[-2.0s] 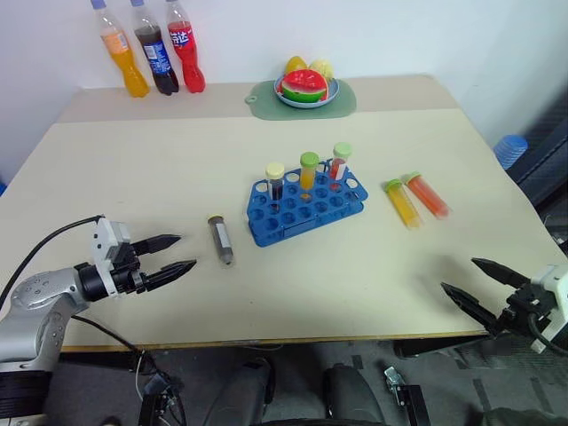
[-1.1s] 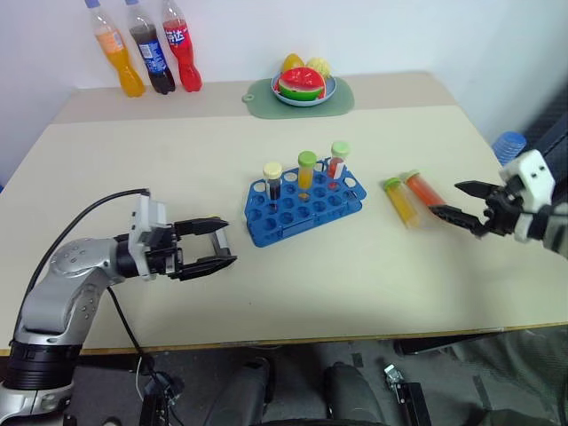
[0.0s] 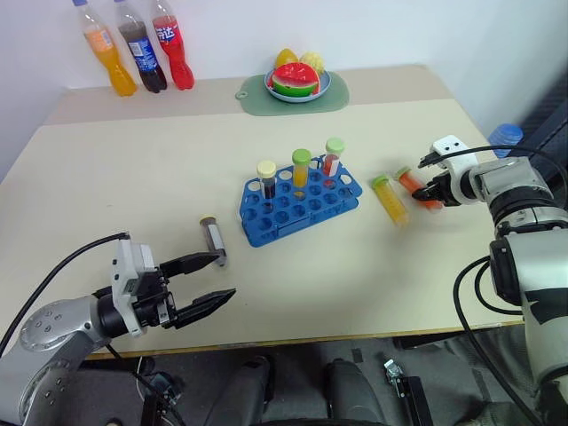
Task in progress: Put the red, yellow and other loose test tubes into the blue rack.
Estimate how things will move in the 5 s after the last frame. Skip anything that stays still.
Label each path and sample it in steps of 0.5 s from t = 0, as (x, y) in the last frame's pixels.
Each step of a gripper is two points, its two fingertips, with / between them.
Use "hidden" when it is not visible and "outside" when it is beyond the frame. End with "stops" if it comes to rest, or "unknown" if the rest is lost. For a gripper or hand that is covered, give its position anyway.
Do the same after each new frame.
red test tube with green cap: (419, 189) (423, 142) (378, 163) (360, 164) (344, 165) (347, 166) (348, 165) (349, 164) (348, 171) (350, 182) (350, 187)
left gripper: (221, 255)/(236, 290) (218, 235)/(238, 262) (224, 223)/(244, 248) (225, 221)/(245, 246) (226, 218)/(247, 243) (239, 212)/(259, 238) (246, 218)/(265, 246) (252, 224)/(270, 255) (245, 229)/(263, 258) (240, 233)/(257, 262) (239, 236)/(255, 265)
right gripper: (412, 195)/(426, 186) (413, 152)/(431, 140) (368, 169)/(388, 162) (350, 168)/(369, 163) (334, 166)/(352, 163) (318, 186)/(355, 172) (328, 180)/(356, 169) (338, 173)/(357, 165) (346, 181)/(365, 169) (358, 197)/(380, 179) (375, 209)/(396, 194)

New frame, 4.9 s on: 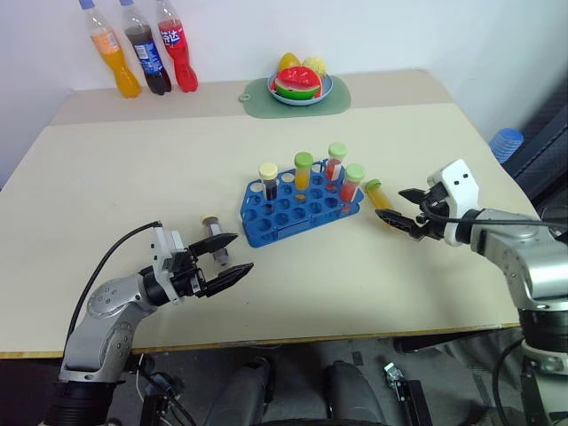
yellow test tube with green cap: (383, 203) (384, 202) (391, 195) (438, 240) (385, 230) (345, 205) (305, 181) (308, 180) (309, 180) (312, 188) (314, 197)
left gripper: (238, 235)/(254, 264) (243, 240)/(260, 269) (244, 243)/(262, 271) (245, 238)/(263, 267) (242, 235)/(259, 264) (236, 235)/(253, 264) (230, 235)/(248, 264) (217, 220)/(236, 238) (215, 224)/(234, 239) (210, 220)/(230, 231) (203, 212)/(225, 219)
right gripper: (375, 210)/(398, 193) (377, 206)/(389, 199) (383, 200)/(396, 191) (432, 248)/(439, 232) (371, 239)/(382, 222) (331, 213)/(347, 199) (290, 187)/(313, 176) (310, 209)/(337, 182) (298, 196)/(322, 174) (296, 197)/(319, 173) (300, 203)/(323, 175)

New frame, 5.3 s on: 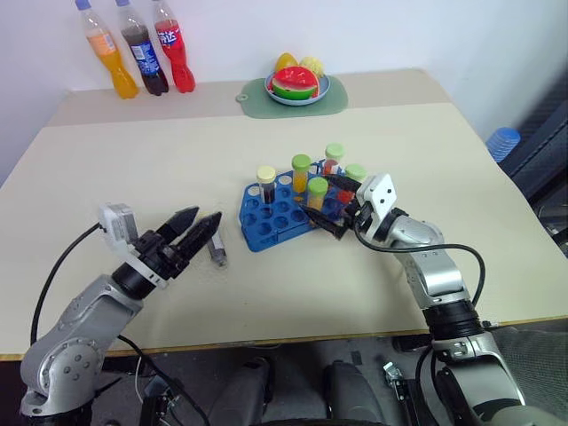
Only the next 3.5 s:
red test tube with green cap: (349, 188) (352, 189) (356, 189) (360, 190) (364, 190) (361, 187) (356, 185) (351, 184)
yellow test tube with green cap: (315, 202) (319, 201) (323, 201) (327, 201) (331, 201) (327, 198) (323, 195) (319, 193)
dark test tube with cream cap: (215, 241) (217, 240) (228, 230) (244, 214) (260, 198) (277, 198) (282, 202) (284, 204)
left gripper: (199, 208)/(222, 212) (196, 204)/(209, 208) (215, 199)/(222, 207) (242, 190)/(247, 200) (269, 180)/(272, 193) (279, 180)/(286, 197) (276, 184)/(289, 209) (264, 189)/(280, 219)
right gripper: (302, 207)/(325, 176) (336, 243)/(350, 208) (349, 258)/(362, 221) (345, 254)/(364, 219) (342, 249)/(366, 217) (344, 250)/(371, 220) (346, 249)/(375, 221) (347, 247)/(376, 221)

